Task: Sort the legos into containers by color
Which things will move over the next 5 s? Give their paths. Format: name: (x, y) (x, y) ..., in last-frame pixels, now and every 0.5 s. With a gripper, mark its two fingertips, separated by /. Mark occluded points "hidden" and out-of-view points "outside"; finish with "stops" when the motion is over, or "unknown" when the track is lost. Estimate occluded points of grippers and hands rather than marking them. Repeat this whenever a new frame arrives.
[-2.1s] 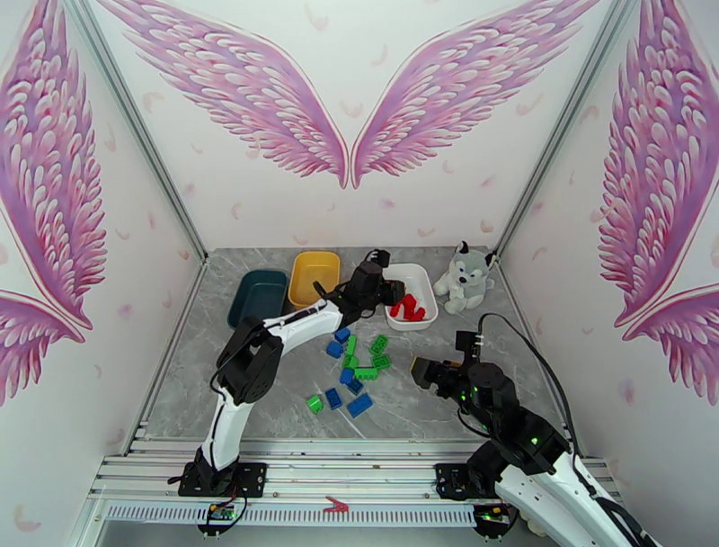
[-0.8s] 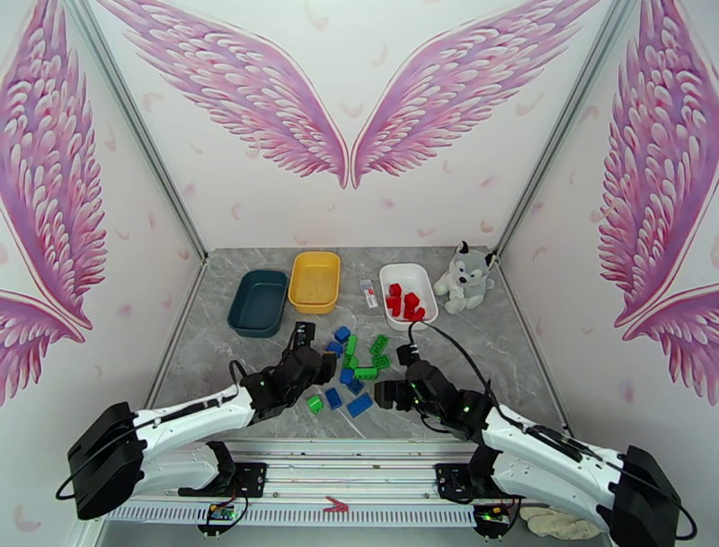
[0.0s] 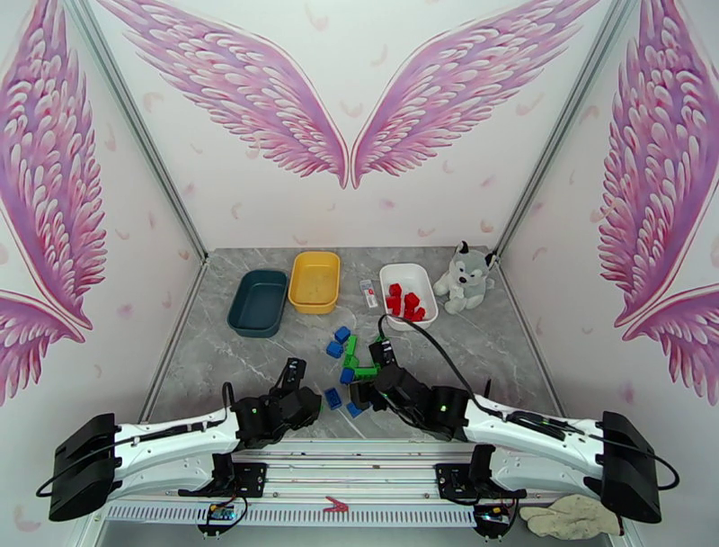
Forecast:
small green lego brick: (315, 403) hidden hidden hidden hidden hidden hidden hidden hidden (272, 316) (272, 316)
left gripper: (312, 395)/(317, 411) (325, 398)/(328, 415) (327, 398)/(330, 414) (330, 397)/(332, 413) (331, 400)/(332, 414) (331, 396)/(331, 408) (310, 364)/(309, 376) (274, 310)/(273, 323) (284, 308)/(282, 325) (310, 352)/(308, 372) (304, 367)/(303, 387)

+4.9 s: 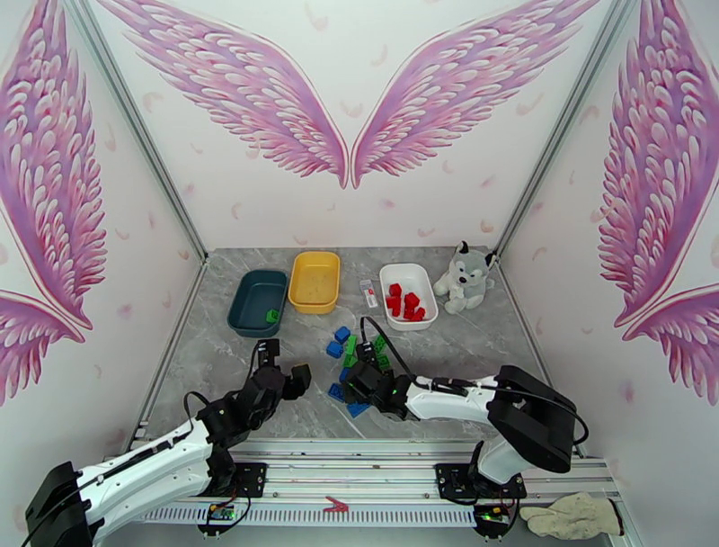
long green lego brick: hidden hidden hidden hidden hidden hidden hidden hidden hidden (283, 320) (254, 308)
small green lego brick: (351, 361) hidden hidden hidden hidden hidden hidden hidden (328, 362) stops
small blue lego brick: (347, 376) (338, 377) (330, 377) (330, 377) (327, 377) stops
left gripper: (304, 367)/(303, 387) (303, 368)/(302, 388) (302, 369)/(301, 389) (302, 369)/(301, 389) (302, 369)/(301, 389) (302, 369)/(301, 389) (302, 369)/(301, 389) (292, 354)/(294, 373) (268, 326)/(275, 340) (242, 311)/(252, 321) (236, 324)/(248, 334)
right gripper: (346, 379)/(349, 396) (338, 372)/(341, 389) (331, 367)/(335, 384) (331, 367)/(335, 384) (329, 366)/(333, 383) (321, 363)/(325, 380) (325, 364)/(329, 379) (328, 362)/(332, 376) (314, 350)/(317, 362) (281, 321)/(284, 332) (257, 299)/(260, 316)

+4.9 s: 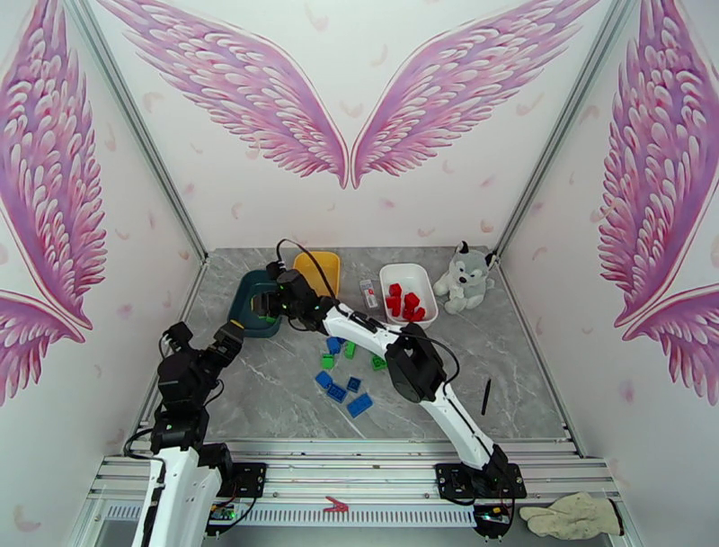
small green lego brick: (328, 362) (328, 362) (328, 362) (328, 362) hidden hidden hidden hidden hidden (266, 324) (266, 324)
left gripper: (231, 321)/(244, 330) (254, 339)/(263, 351) (302, 354)/(306, 369) (334, 360)/(334, 377) (337, 357)/(338, 371) (319, 347)/(319, 359) (271, 322)/(270, 333) (295, 335)/(293, 349) (318, 348)/(315, 364) (341, 361)/(339, 379) (355, 354)/(355, 371)
right gripper: (255, 296)/(257, 313) (265, 309)/(268, 326) (322, 336)/(325, 355) (360, 354)/(363, 373) (365, 358)/(368, 377) (354, 362)/(357, 381) (325, 369)/(329, 387) (340, 368)/(344, 386) (356, 367)/(359, 385) (368, 368)/(371, 387) (374, 372)/(376, 391)

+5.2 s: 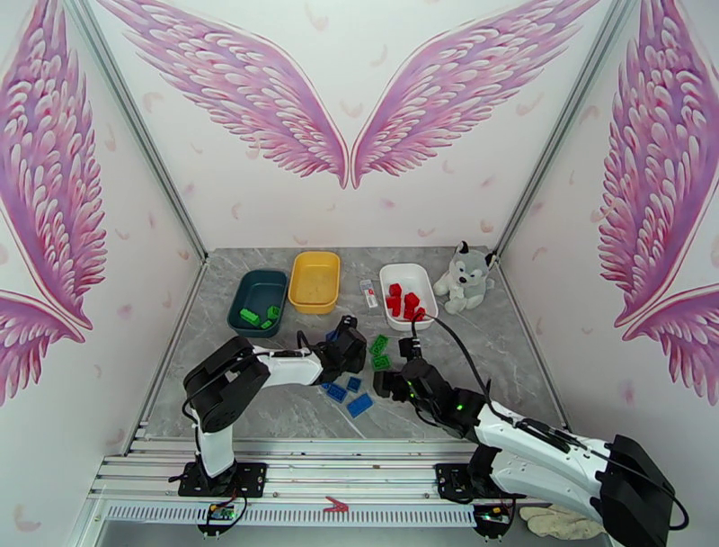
small green lego brick: (273, 312) (273, 312) (273, 312) hidden hidden (261, 303) stops
long green lego brick: hidden hidden (331, 324) hidden (270, 316) stops
green lego brick: (381, 361) (381, 361) (381, 361) hidden hidden hidden (381, 361) (381, 361) (381, 361) (377, 354) (358, 335)
left gripper: (358, 346)/(358, 362) (358, 342)/(358, 355) (336, 325)/(335, 338) (286, 302)/(284, 314) (298, 309)/(295, 326) (332, 338)/(328, 356) (367, 369)/(360, 387) (378, 369)/(371, 386) (383, 358)/(379, 374) (379, 351)/(377, 364) (347, 332)/(347, 345)
right gripper: (376, 373)/(377, 392) (381, 375)/(381, 394) (364, 374)/(366, 393) (346, 362)/(349, 380) (350, 360)/(354, 378) (367, 360)/(369, 379) (392, 362)/(390, 381) (402, 365)/(401, 384) (405, 368)/(404, 387) (403, 368)/(402, 387) (379, 362)/(379, 381)

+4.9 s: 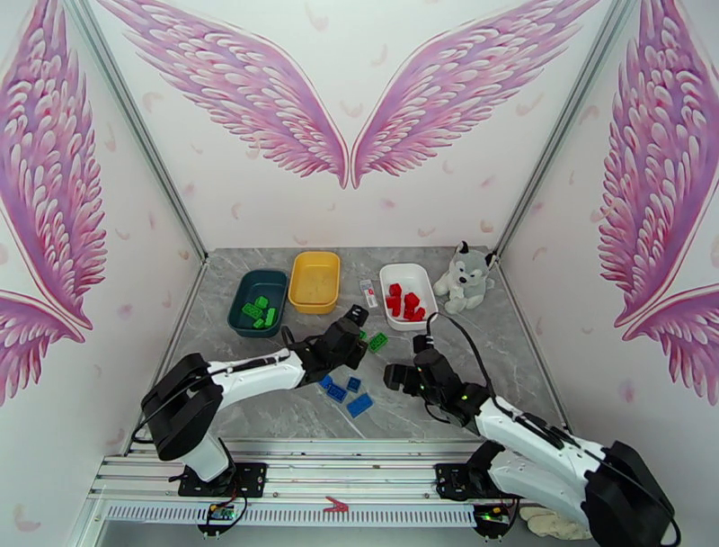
green lego brick: (358, 335) hidden hidden (264, 326) (264, 326) (264, 326) (264, 326) (264, 326) hidden hidden (264, 326)
long green lego brick: (376, 342) hidden hidden (376, 342) (376, 342) hidden hidden hidden hidden hidden (246, 321)
left gripper: (361, 337)/(361, 350) (293, 313)/(291, 326) (296, 307)/(293, 324) (346, 326)/(340, 343) (371, 348)/(364, 364) (379, 342)/(373, 357) (379, 338)/(374, 351) (342, 326)/(339, 338) (293, 306)/(290, 320) (299, 313)/(294, 331) (326, 339)/(320, 358)
right gripper: (388, 365)/(386, 384) (345, 351)/(347, 370) (342, 349)/(344, 368) (369, 357)/(371, 376) (390, 364)/(390, 384) (399, 368)/(398, 388) (401, 370)/(400, 390) (384, 368)/(385, 387) (356, 362)/(359, 381) (345, 363)/(348, 381) (353, 371)/(356, 390)

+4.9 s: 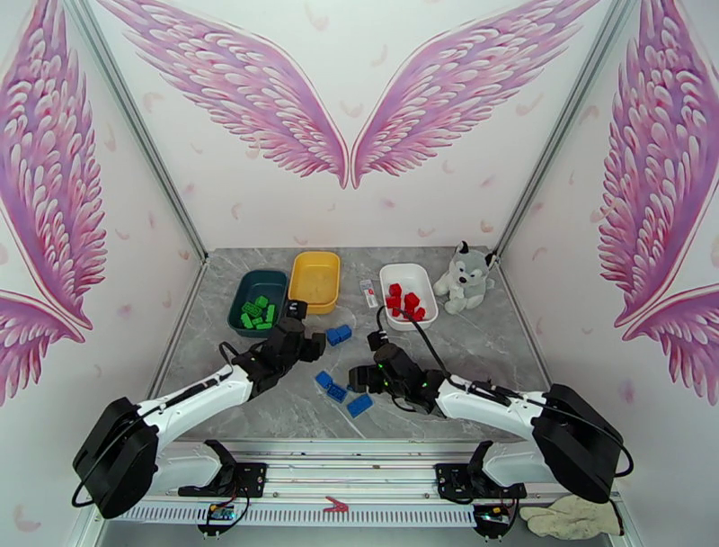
left gripper: (324, 334)/(318, 353) (334, 357)/(328, 375) (338, 334)/(334, 351) (338, 334)/(334, 351) (338, 334)/(334, 351) (339, 329)/(335, 344) (340, 322)/(337, 336) (339, 322)/(335, 335) (336, 317)/(332, 330) (333, 312)/(329, 325) (331, 308)/(327, 322)
right gripper: (351, 370)/(354, 388) (363, 376)/(366, 395) (368, 377)/(370, 396) (367, 374)/(368, 393) (365, 371)/(367, 391) (361, 369)/(363, 388) (357, 367)/(360, 386) (360, 365)/(362, 385) (355, 362)/(358, 381) (351, 359)/(354, 377) (348, 357)/(352, 375)

